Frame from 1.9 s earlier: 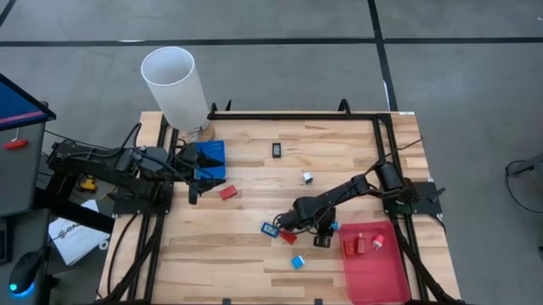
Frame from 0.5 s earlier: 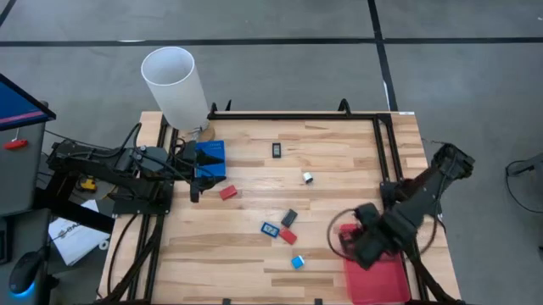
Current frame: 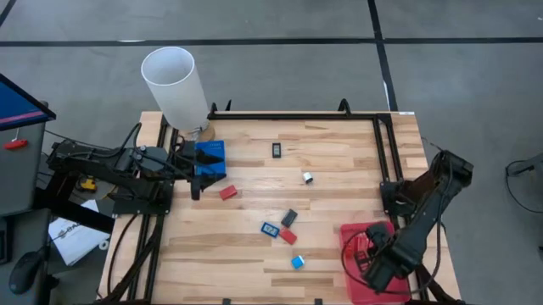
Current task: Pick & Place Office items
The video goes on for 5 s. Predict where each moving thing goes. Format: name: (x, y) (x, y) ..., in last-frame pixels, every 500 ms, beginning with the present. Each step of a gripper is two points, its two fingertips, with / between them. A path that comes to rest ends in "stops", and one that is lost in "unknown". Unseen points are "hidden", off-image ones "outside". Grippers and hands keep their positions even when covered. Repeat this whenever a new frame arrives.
robot's left gripper: (224, 160)/(227, 174) (228, 155)/(232, 167) (239, 161)/(244, 172) (239, 162)/(244, 173) (240, 165)/(244, 176) (232, 161)/(234, 174) (229, 157)/(231, 170) stops
robot's right gripper: (379, 256)/(386, 254) (381, 261)/(388, 258) (376, 261)/(385, 256) (367, 270)/(376, 261) (326, 250)/(330, 237) (303, 204)/(305, 192) (301, 193)/(302, 181) (297, 221)/(297, 210) (292, 234)/(288, 222) (304, 262)/(298, 250) (294, 263)/(288, 250)

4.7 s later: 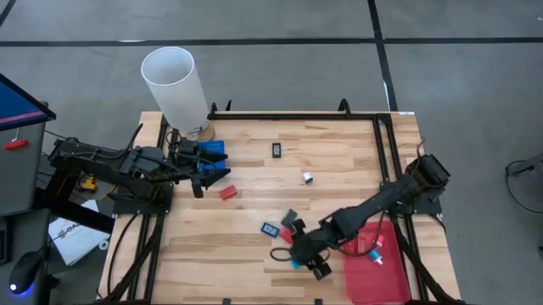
robot's right gripper: (298, 264)/(291, 251) (295, 268)/(289, 256) (298, 269)/(292, 257) (302, 260)/(299, 253) (301, 236)/(301, 228) (327, 237)/(332, 232) (357, 274)/(362, 269) (369, 264)/(373, 257) (357, 273)/(361, 266) (355, 267)/(362, 259) (343, 259)/(350, 252)

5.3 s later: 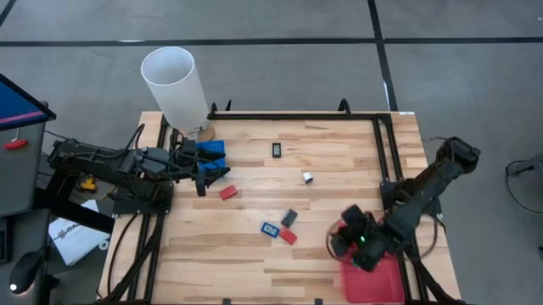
robot's right gripper: (331, 235)/(338, 230) (309, 188)/(324, 184) (304, 186)/(318, 180) (299, 181)/(312, 175) (301, 179)/(312, 174) (303, 182)/(307, 179) (295, 205)/(300, 202) (310, 239)/(315, 235) (350, 268)/(357, 266) (381, 264)/(387, 263) (373, 261)/(380, 259)

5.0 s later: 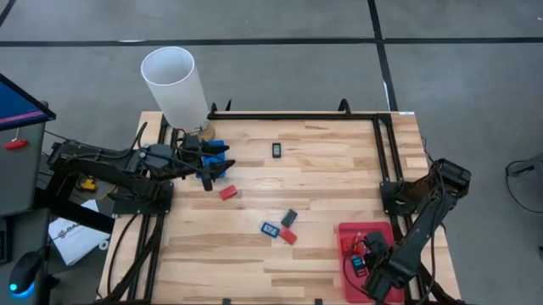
robot's left gripper: (230, 147)/(236, 160) (230, 147)/(236, 159) (230, 147)/(235, 160) (217, 182)/(219, 196) (214, 225)/(211, 243) (227, 193)/(235, 209) (219, 190)/(229, 203) (217, 190)/(227, 202) (218, 189)/(227, 200) (219, 191)/(224, 196) (234, 210)/(234, 211)
robot's right gripper: (373, 261)/(380, 259) (368, 254)/(374, 252) (360, 249)/(373, 246) (344, 218)/(354, 215) (342, 211)/(353, 209) (343, 212)/(353, 210) (343, 211)/(353, 208) stops

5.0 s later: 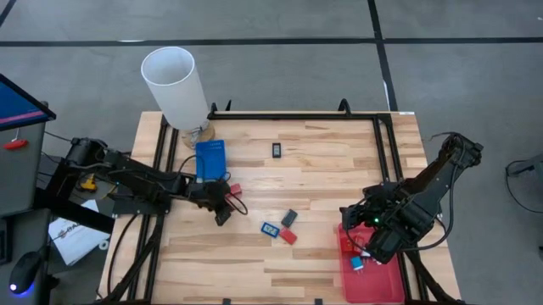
robot's left gripper: (234, 210)/(234, 211) (243, 197)/(244, 211) (253, 175)/(256, 191) (243, 178)/(243, 194) (240, 178)/(242, 194) (233, 181)/(234, 197) (235, 186)/(236, 197) (254, 188)/(256, 195) (230, 161)/(235, 167) (205, 160)/(212, 163) (205, 160)/(213, 163)

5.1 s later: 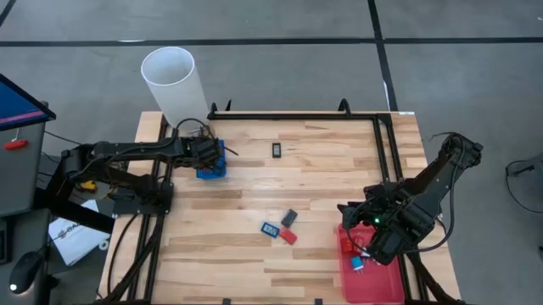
blue rectangular eraser: (270, 230) (270, 230) (270, 230) (270, 230) (270, 230) (270, 230) (266, 223) (246, 192) (225, 165) (212, 157) (210, 155)
robot's left gripper: (206, 159)/(214, 163) (208, 156)/(218, 163) (244, 183)/(243, 197) (260, 208)/(253, 226) (268, 220)/(261, 236) (269, 223)/(263, 238) (269, 226)/(266, 234) (256, 198)/(257, 205) (217, 165)/(224, 167) (205, 158)/(213, 158) (205, 158)/(214, 158)

